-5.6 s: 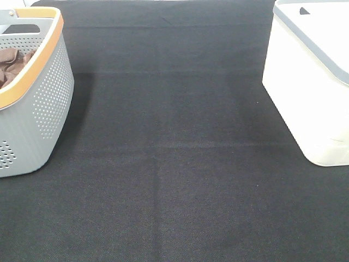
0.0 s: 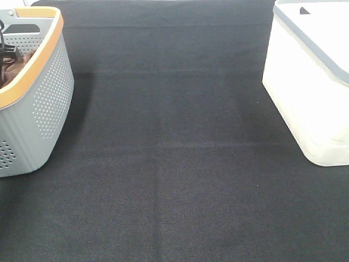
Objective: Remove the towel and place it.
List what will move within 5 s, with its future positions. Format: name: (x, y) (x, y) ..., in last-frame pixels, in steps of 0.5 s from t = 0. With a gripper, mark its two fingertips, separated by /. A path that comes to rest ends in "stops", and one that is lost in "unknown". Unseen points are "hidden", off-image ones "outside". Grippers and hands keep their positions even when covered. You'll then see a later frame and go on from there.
left gripper: (0, 87)/(2, 85) (1, 87)/(2, 84) (1, 87)/(3, 84) (2, 87)/(4, 84) (2, 86)/(5, 84) (3, 86)/(6, 83) (3, 86)/(7, 83) (4, 86)/(7, 83) stops

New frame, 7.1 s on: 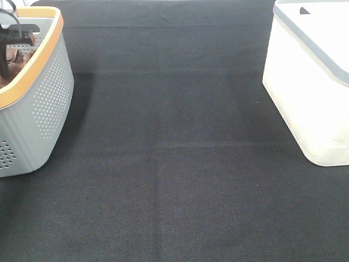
brown towel: (7, 75) (8, 62) (5, 73) stops

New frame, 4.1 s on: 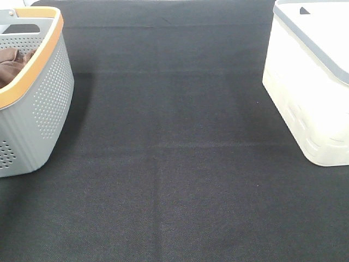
brown towel: (5, 75) (5, 75) (5, 75) (5, 75) (5, 71) (10, 46) (27, 22) (123, 24) (128, 22) (132, 23) (174, 30)
right gripper: outside outside outside outside outside outside outside outside outside (94, 13)/(113, 2) (78, 14)/(110, 6)

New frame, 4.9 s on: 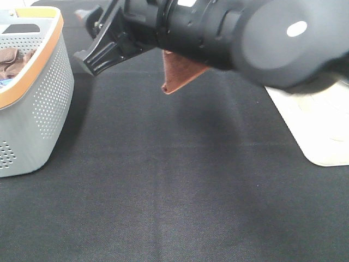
brown towel: (177, 30) (153, 30) (151, 28) (166, 26) (159, 30) (167, 27) (149, 21) (147, 28) (139, 31) (130, 30) (136, 35)
right gripper: (77, 13)/(109, 5) (85, 20)/(114, 6) (106, 18)/(133, 5) (140, 9)/(160, 4) (157, 12)/(167, 8) (169, 13)/(173, 10) (158, 8)/(163, 5) (147, 8)/(157, 4) (135, 12)/(149, 4) (114, 26)/(135, 11) (98, 33)/(125, 16)

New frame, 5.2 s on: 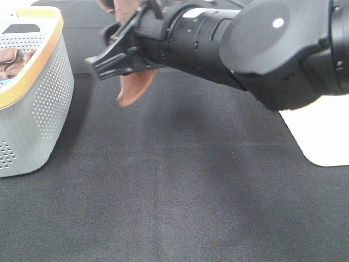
brown towel: (136, 35) (136, 35) (136, 31) (134, 32) (132, 34) (134, 39) (135, 43) (139, 51) (149, 68) (160, 85) (166, 113)
left gripper: outside outside outside outside outside outside outside outside outside (96, 73)/(100, 72) (104, 109)/(108, 107)
right gripper: (104, 30)/(128, 15) (105, 28)/(129, 14) (107, 25)/(130, 13) (113, 21)/(131, 12) (124, 16)/(133, 11) (137, 14)/(141, 12) (152, 10)/(156, 7) (170, 21)/(173, 20) (185, 57)/(188, 59) (201, 94)/(203, 97) (208, 137)/(210, 142)

